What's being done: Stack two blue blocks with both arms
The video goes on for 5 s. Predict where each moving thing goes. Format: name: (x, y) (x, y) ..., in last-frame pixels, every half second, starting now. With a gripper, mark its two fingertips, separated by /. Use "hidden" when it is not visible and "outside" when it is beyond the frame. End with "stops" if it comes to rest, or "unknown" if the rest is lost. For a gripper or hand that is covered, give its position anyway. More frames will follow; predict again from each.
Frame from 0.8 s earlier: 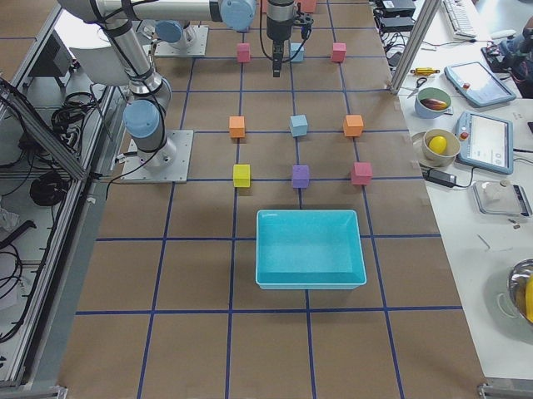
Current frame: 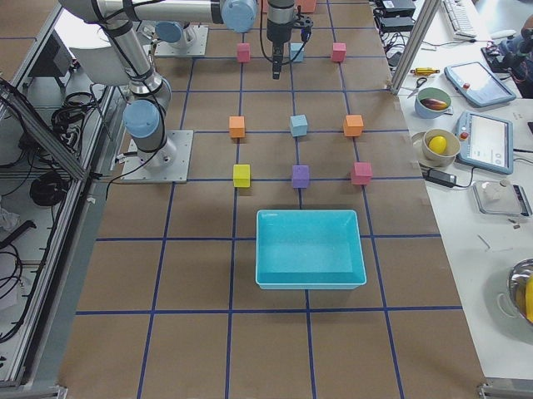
light blue block: (298, 126) (298, 126) (298, 126) (298, 126) (298, 126) (298, 126) (293, 117) (284, 102) (275, 86) (270, 84) (265, 85)
left gripper: (276, 79)/(276, 73) (280, 87)/(280, 81) (290, 102)/(289, 94) (299, 116)/(299, 107) (307, 129)/(306, 119) (303, 132)/(302, 122) (296, 124)/(295, 114) (287, 107)/(285, 99) (277, 91)/(276, 83) (271, 88)/(271, 81) (266, 89)/(266, 81)
right gripper: outside outside outside outside outside (308, 39)/(307, 32) (306, 42)/(306, 35) (303, 48)/(302, 41) (300, 53)/(299, 46) stops

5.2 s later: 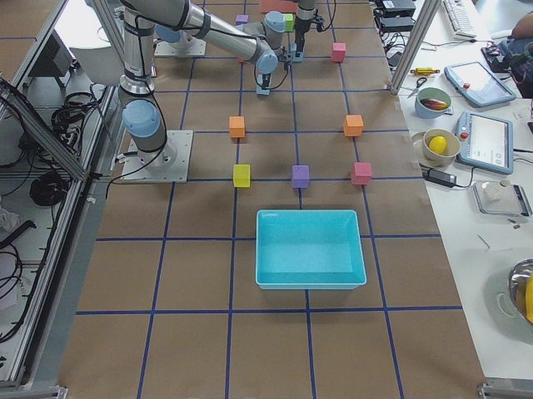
light blue block: (297, 52) hidden hidden hidden (281, 64) (272, 67) (268, 70) (266, 73) stops
left gripper: (265, 89)/(265, 81) (271, 87)/(271, 79) (277, 84)/(277, 76) (283, 82)/(283, 74) (286, 81)/(286, 73) (282, 78)/(282, 70) (279, 75)/(279, 68) (276, 72)/(276, 66) stops
right gripper: (298, 57)/(297, 50) (298, 56)/(297, 49) (297, 55)/(296, 49) (296, 55)/(296, 48) (283, 67)/(283, 60) (272, 71)/(272, 64) (268, 74)/(268, 67) (266, 78)/(266, 70) (268, 67)/(268, 59) (272, 50)/(272, 42) outside

